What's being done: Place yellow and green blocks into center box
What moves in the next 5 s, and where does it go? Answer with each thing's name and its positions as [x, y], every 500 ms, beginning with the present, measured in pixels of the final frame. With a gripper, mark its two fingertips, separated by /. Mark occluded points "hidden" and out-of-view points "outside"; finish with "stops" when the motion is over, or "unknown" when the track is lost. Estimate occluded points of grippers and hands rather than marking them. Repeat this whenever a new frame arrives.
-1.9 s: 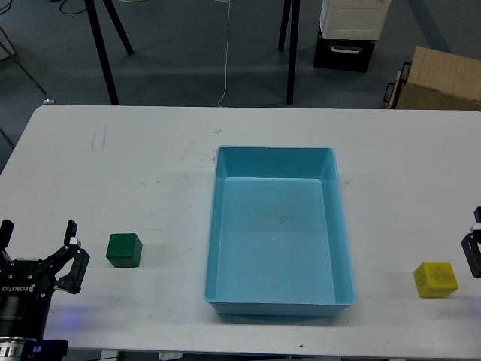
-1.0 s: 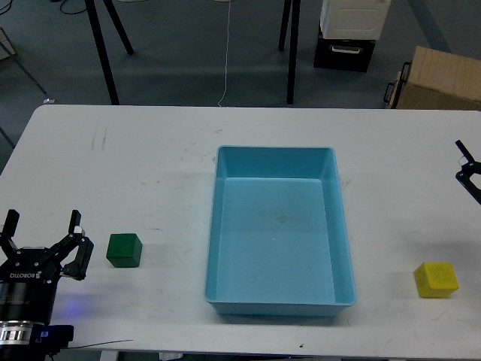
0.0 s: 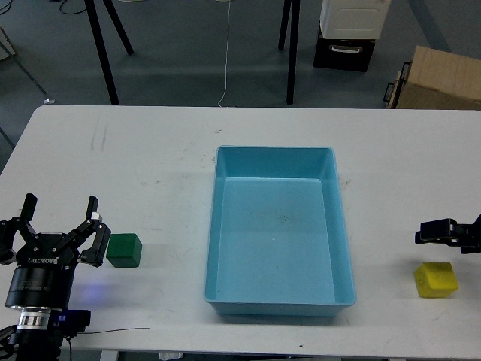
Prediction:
yellow block: [435, 280] [435, 280] [435, 280] [382, 219] [329, 158] [293, 193] [286, 240] [284, 244] stops
robot's left gripper: [40, 193]/[97, 197] [46, 195]/[102, 198] [48, 196]/[104, 199] [49, 196]/[105, 199] [60, 195]/[115, 200] [60, 196]/[116, 201] [63, 196]/[118, 202] [66, 196]/[121, 203] [71, 196]/[125, 204] [75, 197]/[129, 205] [75, 198]/[129, 205]
robot's right gripper: [416, 243]/[458, 253] [413, 269]/[455, 276] [421, 285]/[431, 286] [412, 237]/[412, 237] [295, 136]/[295, 136] [278, 203]/[278, 203] [274, 247]/[284, 246] [261, 240]/[298, 238] [269, 129]/[304, 150] outside/[343, 28] outside/[447, 42]

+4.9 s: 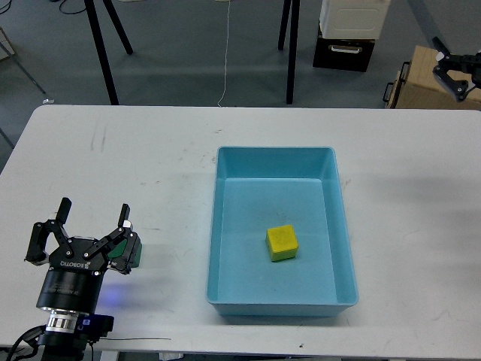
robot's left gripper: [75, 198]/[129, 205] [71, 196]/[125, 203] [58, 194]/[113, 200] outside/[53, 184] outside outside/[30, 3] outside/[154, 15] [206, 134]/[162, 138] [143, 239]/[102, 234] [130, 238]/[90, 234] [143, 239]/[106, 235]
robot's right gripper: outside/[433, 29] outside outside outside outside outside outside outside outside outside outside

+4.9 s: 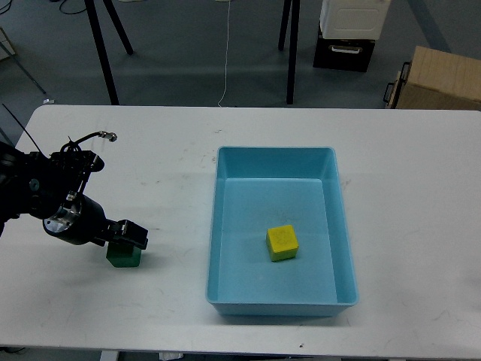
green block: [124, 250] [153, 220] [183, 190] [238, 203] [249, 213] [261, 223] [274, 263] [280, 289] stops
robot's left gripper: [141, 238]/[103, 234] [121, 237]/[120, 237] [169, 159]/[169, 159] [248, 186]/[247, 186] [256, 187]/[254, 185] [272, 214]/[260, 209] [290, 223]/[262, 211] [323, 160]/[288, 151] outside/[335, 27] outside outside/[105, 6]

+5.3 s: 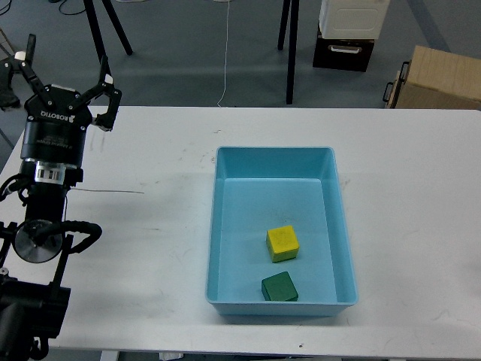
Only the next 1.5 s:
robot's left gripper: [33, 66]/[99, 86] [50, 167]/[112, 179] [68, 192]/[127, 202] unknown

